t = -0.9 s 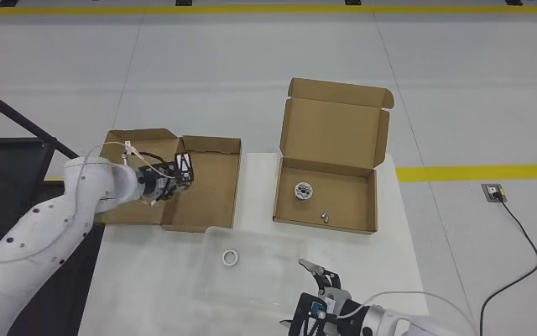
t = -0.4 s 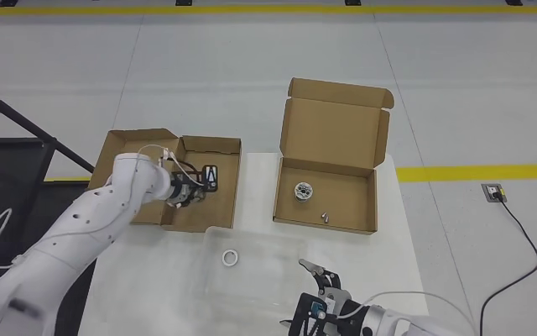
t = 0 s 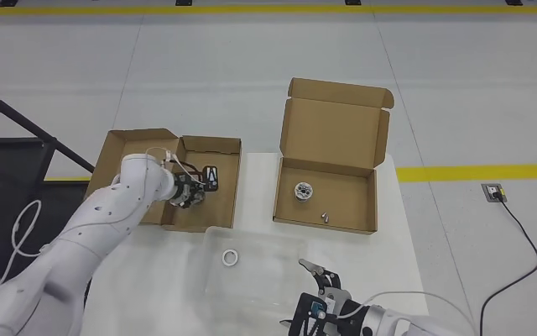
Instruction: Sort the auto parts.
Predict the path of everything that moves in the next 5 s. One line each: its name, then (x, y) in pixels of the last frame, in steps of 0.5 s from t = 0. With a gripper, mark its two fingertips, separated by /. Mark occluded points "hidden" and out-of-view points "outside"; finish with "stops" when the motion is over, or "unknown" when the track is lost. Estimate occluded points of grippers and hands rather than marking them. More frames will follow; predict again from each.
robot's left gripper: (199, 192)/(200, 201) (199, 190)/(200, 207) (198, 159)/(201, 196) (206, 147)/(205, 191) (221, 172)/(209, 228) (222, 191)/(206, 249) (241, 243)/(208, 297) (237, 259)/(211, 297) (240, 252)/(209, 300) (230, 252)/(207, 288) (237, 239)/(215, 278)

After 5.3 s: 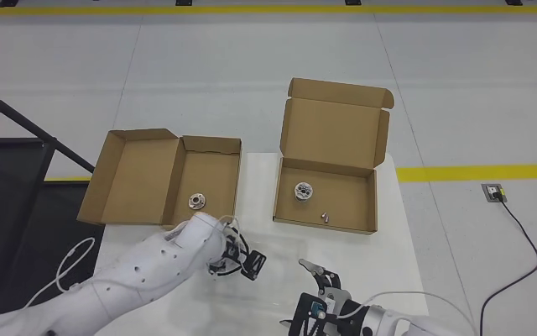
robot's left gripper: (241, 243)/(221, 275) (240, 249)/(225, 272) (236, 251)/(226, 267) (241, 242)/(230, 259) (209, 225)/(202, 244) (200, 219)/(195, 240) (201, 202)/(200, 221) (212, 194)/(211, 212) (219, 197)/(217, 214) (221, 189)/(219, 213) (219, 162)/(219, 201)

